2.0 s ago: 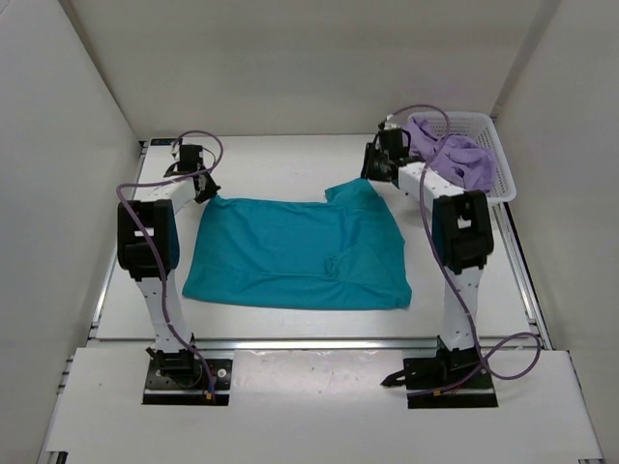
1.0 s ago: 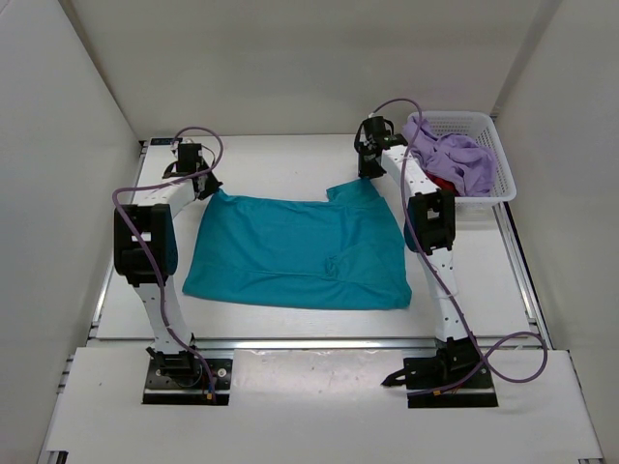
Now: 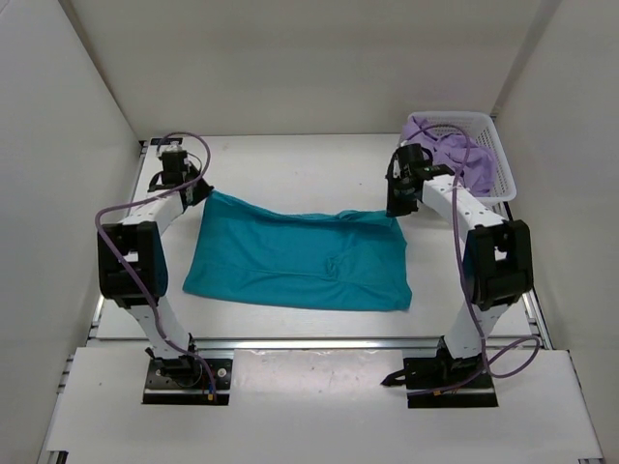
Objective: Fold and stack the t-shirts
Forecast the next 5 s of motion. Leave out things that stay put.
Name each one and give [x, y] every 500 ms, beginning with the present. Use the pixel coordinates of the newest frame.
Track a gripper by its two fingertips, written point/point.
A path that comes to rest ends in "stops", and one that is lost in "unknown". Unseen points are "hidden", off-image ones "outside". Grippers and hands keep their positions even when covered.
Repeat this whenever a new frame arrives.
teal t-shirt: [298, 258] [296, 265] [295, 270] [296, 273] stops
robot's left gripper: [208, 191]/[208, 191] [195, 201]/[195, 201] [189, 230]/[189, 230] [179, 248]/[184, 241] [220, 228]/[223, 225] [199, 252]/[207, 244] [199, 255]/[207, 246] [199, 258]/[206, 251] [200, 259]/[207, 253] [200, 249]/[200, 249] [200, 237]/[200, 237]
robot's right gripper: [388, 215]/[388, 215] [387, 229]/[387, 229] [388, 267]/[388, 267] [388, 288]/[391, 288] [354, 276]/[354, 276] [333, 285]/[340, 282] [336, 282]/[341, 280] [335, 285]/[340, 283] [335, 288]/[341, 286] [338, 286]/[338, 286] [332, 299]/[339, 296]

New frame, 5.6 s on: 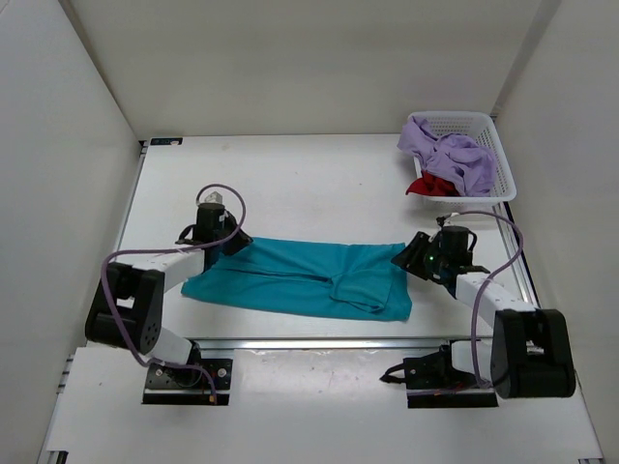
teal t-shirt: [299, 277] [297, 276] [301, 276] [290, 261] [279, 245] [284, 228] [289, 231] [294, 233] [312, 238] [324, 241] [324, 241]
robot's left gripper: [250, 239]/[250, 239] [227, 249]/[228, 249] [219, 253]/[219, 251] [248, 249]/[250, 248] [260, 252]/[263, 251] [253, 254]/[259, 252] [243, 252]/[255, 247] [244, 256]/[250, 253] [268, 273]/[278, 272] [265, 303]/[283, 305] [275, 311]/[284, 312]
robot's right gripper: [393, 260]/[400, 264] [395, 260]/[395, 260] [398, 255]/[406, 261] [368, 264]/[368, 264] [320, 197]/[320, 197] [314, 178]/[319, 178] [294, 271]/[303, 271] [280, 261]/[280, 261] [355, 262]/[363, 264] [351, 319]/[360, 320] [349, 325]/[352, 325]

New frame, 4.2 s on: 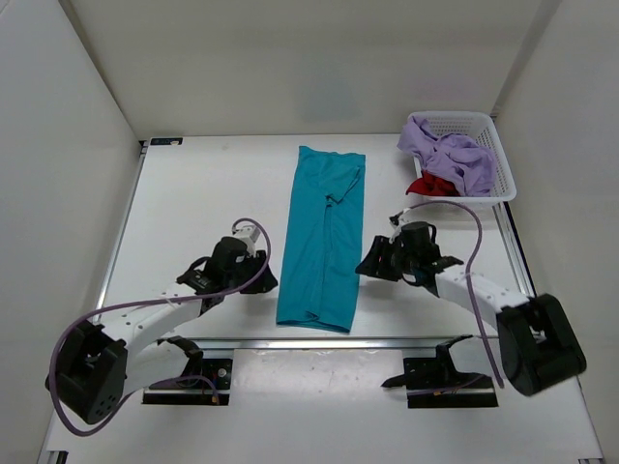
robot's left gripper: [265, 282]/[278, 282] [266, 308]/[283, 310] [280, 312]/[283, 312] [279, 312]/[284, 312] [277, 314]/[282, 314] [276, 314]/[281, 314] [276, 314]/[281, 314] [275, 314]/[280, 313] [277, 319]/[291, 321] [288, 322]/[288, 322] [291, 287]/[291, 287]
robot's right gripper: [357, 271]/[365, 273] [349, 321]/[358, 322] [350, 325]/[351, 325] [349, 308]/[354, 307] [295, 306]/[302, 300] [304, 310]/[310, 305] [322, 314]/[322, 314] [334, 323]/[344, 320] [353, 325]/[363, 325] [355, 330]/[355, 330] [361, 293]/[361, 293]

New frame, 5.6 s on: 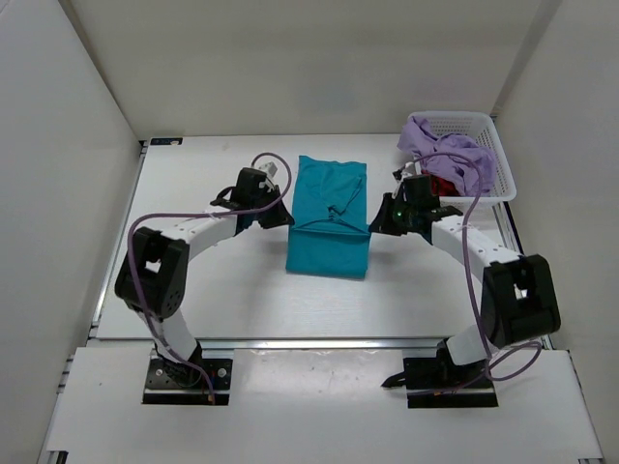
teal t-shirt: [329, 218] [329, 216] [329, 214] [320, 229] [313, 240] [313, 240] [312, 239] [311, 239] [310, 239] [310, 243] [309, 251]
robot's left gripper: [293, 221]/[293, 221] [290, 210]/[296, 208] [302, 224]/[308, 223] [295, 270]/[298, 269] [293, 275]/[298, 275] [289, 288]/[294, 287] [285, 287]/[290, 286] [268, 287]/[282, 286] [268, 291]/[281, 289] [276, 295]/[276, 295] [269, 292]/[269, 292]
robot's right gripper: [371, 228]/[371, 228] [366, 215]/[368, 215] [361, 219]/[362, 219] [361, 270]/[361, 270] [341, 255]/[341, 255] [316, 255]/[316, 255] [319, 208]/[319, 208] [337, 267]/[342, 267] [350, 288]/[357, 288] [347, 294]/[347, 294] [351, 291]/[351, 291]

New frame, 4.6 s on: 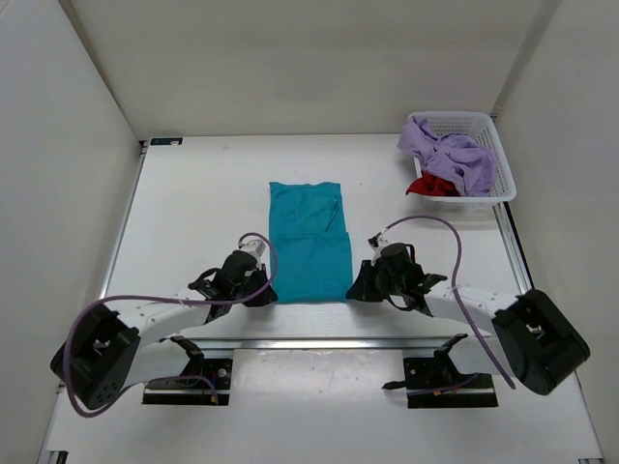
teal t-shirt: [309, 244] [309, 252] [310, 231] [291, 214] [290, 213] [303, 226] [308, 236] [308, 237] [308, 238] [313, 234] [303, 204]
robot's left gripper: [276, 296]/[276, 296] [270, 284]/[270, 284] [266, 211]/[266, 211] [236, 201]/[248, 191] [300, 211]/[308, 209] [275, 254]/[281, 251] [287, 219]/[294, 216] [276, 223]/[281, 219] [255, 212]/[267, 203] [265, 247]/[281, 239] [290, 202]/[290, 202]
robot's right gripper: [347, 295]/[347, 295] [352, 283]/[352, 283] [347, 190]/[347, 190] [324, 162]/[334, 164] [316, 207]/[316, 207] [334, 245]/[334, 245] [331, 218]/[331, 218] [334, 214]/[334, 214] [323, 204]/[332, 207] [319, 225]/[333, 227] [338, 234]/[350, 237]

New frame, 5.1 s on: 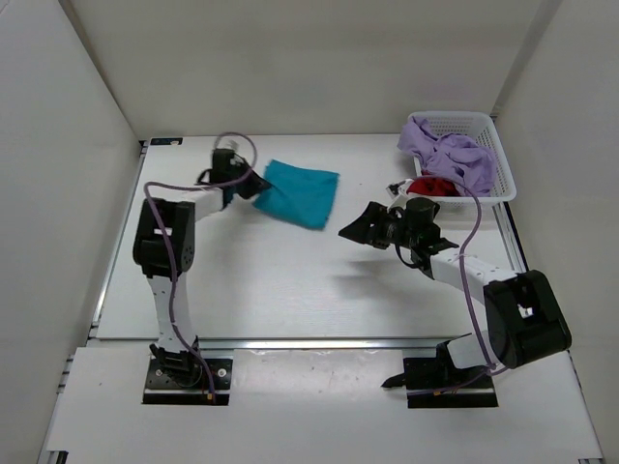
teal t-shirt: [298, 194] [163, 177] [159, 164] stops
lavender t-shirt: [452, 157] [452, 157] [452, 157] [452, 157] [452, 157] [452, 157] [451, 156] [423, 162] [365, 175] [326, 232] [327, 244]
robot's left gripper: [268, 185]/[268, 185] [169, 196]/[169, 196] [161, 183]/[161, 178] [169, 203]/[173, 177] [260, 198]/[266, 194] [307, 250]/[310, 249] [310, 260]/[314, 260] [307, 256]/[311, 256] [273, 247]/[277, 245] [254, 251]/[262, 246] [251, 264]/[264, 256]
robot's right gripper: [340, 232]/[352, 236] [328, 244]/[339, 246] [330, 253]/[341, 256] [326, 254]/[339, 257] [366, 185]/[366, 185] [436, 150]/[450, 155] [438, 160]/[438, 160] [463, 108]/[463, 108] [429, 24]/[429, 24] [382, 144]/[382, 144] [342, 166]/[342, 166]

